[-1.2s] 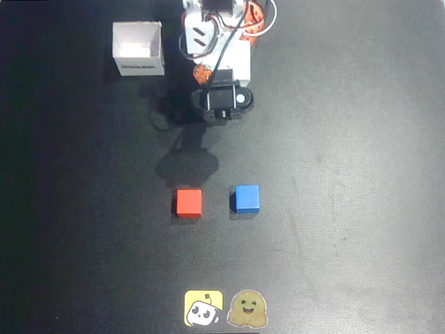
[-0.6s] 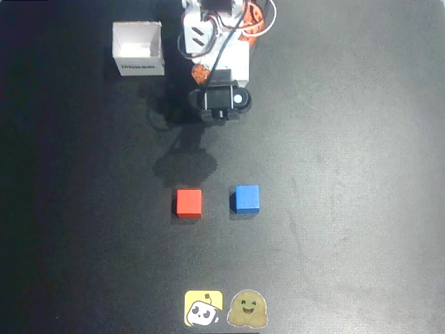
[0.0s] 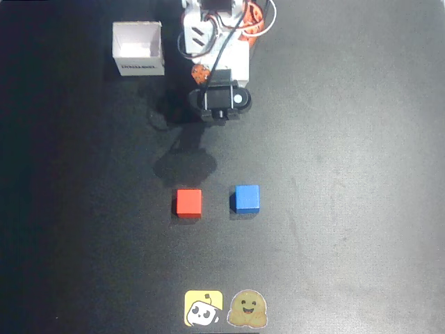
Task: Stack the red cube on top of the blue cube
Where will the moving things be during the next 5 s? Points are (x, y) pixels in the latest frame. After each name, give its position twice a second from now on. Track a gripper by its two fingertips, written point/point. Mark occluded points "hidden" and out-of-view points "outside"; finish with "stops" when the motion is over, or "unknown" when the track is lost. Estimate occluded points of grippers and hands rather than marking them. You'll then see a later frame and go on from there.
robot gripper: (214, 104)/(222, 104) (214, 104)/(222, 104) (192, 136)/(201, 136) (173, 161)/(185, 163) (171, 166)/(191, 170) (165, 199)/(199, 204) (165, 213)/(202, 217) (167, 210)/(203, 214) (169, 201)/(204, 205) (179, 203)/(205, 206) (188, 192)/(213, 194)

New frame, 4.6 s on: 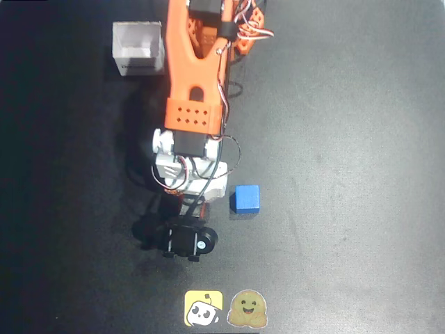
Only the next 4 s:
red cube: (193, 203) hidden (252, 177) (250, 179) (249, 184) (248, 186) (245, 185) (245, 188) (245, 189)
robot gripper: (181, 204)/(205, 207) (190, 189)/(216, 191) (231, 182)/(256, 181) (238, 183)/(263, 181) (238, 189)/(263, 186) (236, 191)/(261, 189) (233, 189)/(259, 187) (224, 184)/(261, 184) (221, 157)/(257, 153)

